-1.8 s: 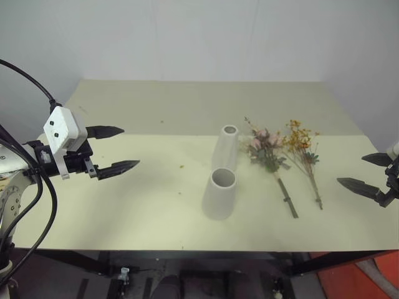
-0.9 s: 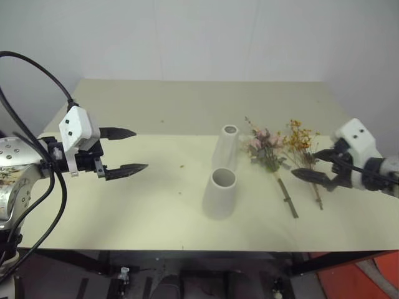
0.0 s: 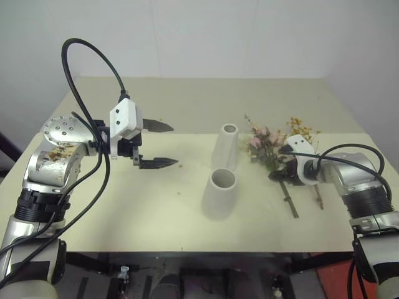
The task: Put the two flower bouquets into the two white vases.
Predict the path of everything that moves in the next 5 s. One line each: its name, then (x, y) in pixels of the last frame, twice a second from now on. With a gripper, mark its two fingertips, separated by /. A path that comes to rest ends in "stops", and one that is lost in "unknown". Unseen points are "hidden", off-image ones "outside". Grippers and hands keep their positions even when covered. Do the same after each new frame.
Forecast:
pink rose bouquet: (269, 156) (266, 151) (278, 79) (281, 23) (254, 30) (253, 34) (252, 36) (251, 36) (250, 33) (249, 29) (249, 33)
left gripper: (174, 130)/(178, 161) (172, 131)/(178, 163) (171, 129)/(177, 160) (169, 129)/(177, 158) (165, 134)/(175, 159) stops
right gripper: (281, 167)/(268, 177) (276, 164)/(271, 168) (279, 94)/(273, 94) (273, 39)/(268, 36) (244, 54)/(238, 52) (242, 61)/(235, 59) (241, 64)/(235, 62) (240, 64)/(234, 62) (239, 60)/(233, 58) (239, 56)/(233, 53) (239, 60)/(233, 58)

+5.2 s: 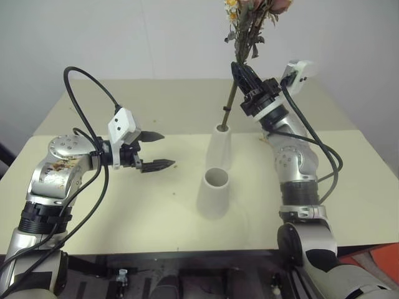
pink rose bouquet: (248, 35) (241, 40) (237, 46) (234, 53) (242, 58) (246, 69) (240, 83) (240, 87) (239, 90) stops
left gripper: (165, 137)/(175, 162) (164, 136)/(175, 161) (164, 136)/(175, 161) (164, 136)/(175, 161) (165, 136)/(175, 161) (165, 136)/(176, 161) (166, 137)/(176, 163) (169, 145)/(176, 174) (173, 152)/(175, 184) (174, 154)/(176, 186) (174, 155)/(176, 188)
right gripper: (239, 64)/(233, 62) (232, 75)/(226, 73) (230, 86)/(224, 85) (228, 95)/(223, 93) (234, 96)/(220, 98) (243, 97)/(219, 103) (253, 102)/(229, 110) (283, 126)/(260, 134) (314, 151)/(291, 158) (312, 159)/(297, 164) (309, 160)/(303, 163)

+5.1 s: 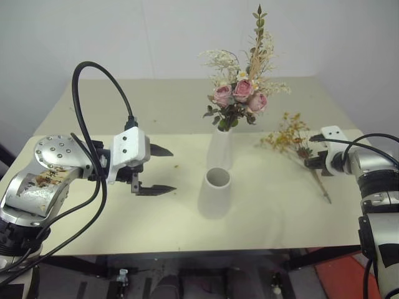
pink rose bouquet: (239, 90) (242, 91) (229, 92) stops
yellow flower bouquet: (299, 149) (360, 81) (330, 53) (266, 58) (239, 66) (235, 84) (235, 108) (241, 133) (222, 157) (228, 163) (228, 163)
left gripper: (174, 155)/(176, 188) (167, 154)/(171, 187) (162, 157)/(165, 189) (159, 160)/(164, 191) (159, 159)/(165, 189) (160, 156)/(166, 187) (160, 155)/(166, 186) (160, 155)/(166, 185) (159, 155)/(165, 185) (152, 155)/(158, 186) (122, 154)/(130, 186)
right gripper: (309, 160)/(304, 163) (353, 110)/(348, 110) (308, 88)/(302, 89) (244, 104)/(239, 105) (218, 111)/(213, 112) (215, 127)/(209, 130) (218, 137)/(207, 149) (219, 145)/(212, 171) (233, 147)/(227, 178) (281, 155)/(277, 185) (365, 149)/(353, 181)

